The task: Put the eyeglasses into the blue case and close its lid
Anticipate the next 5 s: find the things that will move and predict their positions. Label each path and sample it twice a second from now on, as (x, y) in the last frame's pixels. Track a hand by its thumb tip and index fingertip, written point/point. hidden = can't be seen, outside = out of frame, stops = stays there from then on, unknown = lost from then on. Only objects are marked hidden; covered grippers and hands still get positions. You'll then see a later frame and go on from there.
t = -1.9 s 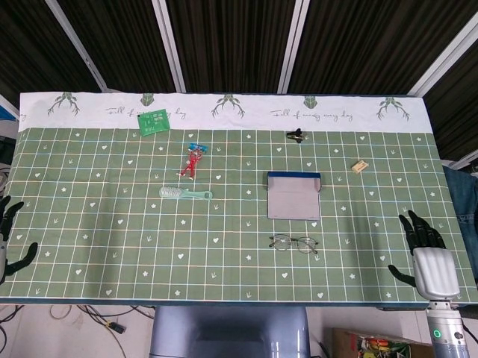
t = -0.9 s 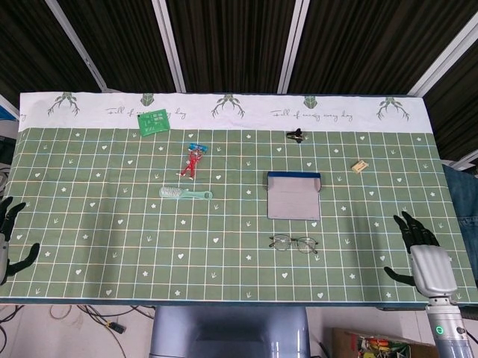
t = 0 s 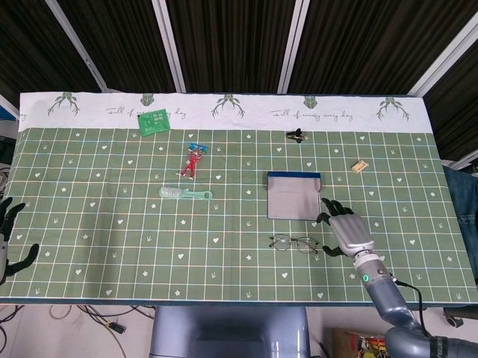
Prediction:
wire-framed eyeglasses: (294, 243) (294, 243) (294, 243) (294, 243) (294, 243) (294, 243) (294, 242) (293, 240) (293, 230) (295, 207) (299, 194)
right robot hand: (323, 248)/(317, 222) (309, 244)/(306, 223) (299, 245)/(298, 228) (293, 245)/(293, 232) (293, 242)/(294, 234) (293, 241)/(294, 236) (293, 241)/(294, 237) (293, 239)/(294, 236) (293, 230)/(293, 226) (296, 207)/(296, 203) (299, 194)/(299, 190)

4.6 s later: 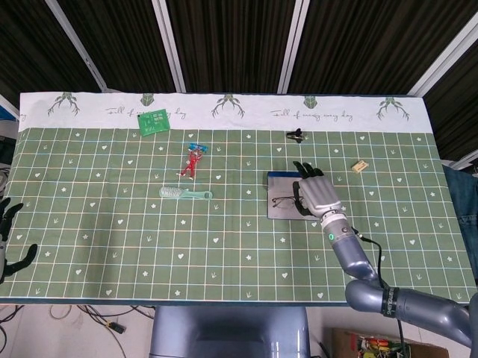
wire-framed eyeglasses: (296, 201) (300, 192) (300, 189) (296, 187) stops
right robot hand: (297, 201)/(297, 198) (300, 192)/(300, 188) (300, 189)/(300, 186) (296, 187)/(296, 183) (296, 186)/(296, 183) (297, 186)/(297, 183) (296, 186)/(296, 183) (295, 187)/(295, 184) (294, 187)/(294, 184) (295, 189)/(294, 183) (297, 196)/(293, 177)

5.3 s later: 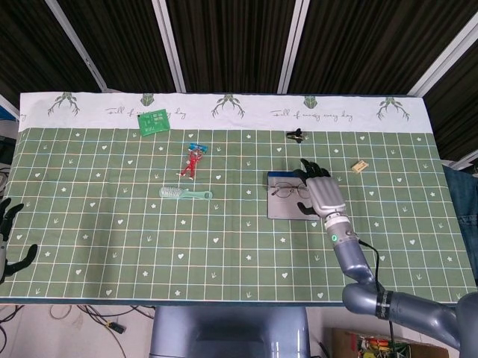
right robot hand: (299, 203)/(293, 172) (306, 220)/(299, 185) (304, 219)/(297, 186) (301, 214)/(293, 186) (302, 213)/(293, 187) (302, 214)/(294, 187) (302, 214)/(294, 187) (302, 212)/(294, 185) (303, 208)/(294, 182) (302, 207)/(295, 178) (300, 214)/(293, 179)

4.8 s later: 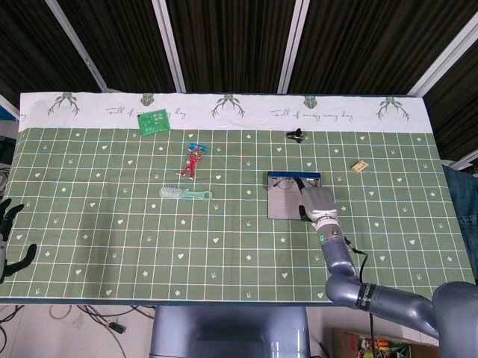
blue glasses case: (294, 195) (294, 195) (294, 195) (294, 195) (294, 195) (294, 195) (294, 195) (294, 195) (294, 191) (294, 184) (294, 178)
right robot hand: (301, 207)/(294, 177) (299, 223)/(292, 182) (297, 224)/(291, 183) (292, 223)/(286, 187) (291, 221)/(285, 190) (292, 221)/(286, 191) (293, 221)/(288, 192) (293, 220)/(288, 192) (293, 215)/(289, 193) (295, 206)/(290, 187) (295, 194)/(292, 179)

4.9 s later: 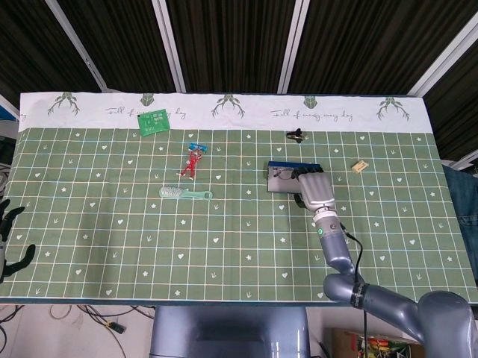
wire-framed eyeglasses: (296, 175) (296, 175) (296, 175) (296, 175) (294, 185) (294, 198) (292, 199) (290, 196) stops
blue glasses case: (294, 178) (294, 178) (294, 177) (294, 178) (292, 188) (292, 200) (291, 200) (289, 196) stops
right robot hand: (296, 195)/(292, 177) (293, 194)/(291, 184) (291, 194)/(291, 189) (291, 194)/(291, 192) (292, 205)/(292, 202) (295, 213)/(295, 210) (292, 210)/(292, 206) (291, 203)/(290, 197) (292, 196)/(291, 189) (292, 192)/(290, 184) (289, 189)/(287, 182)

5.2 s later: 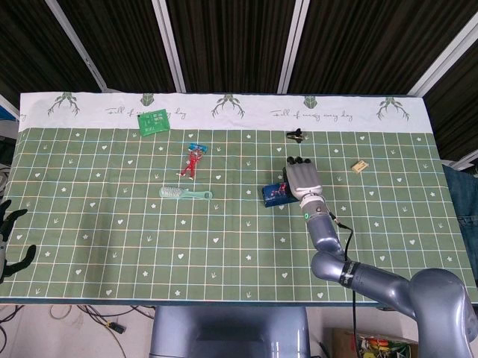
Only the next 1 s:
right robot hand: (288, 188)/(286, 181) (282, 191)/(273, 165) (291, 194)/(282, 164)

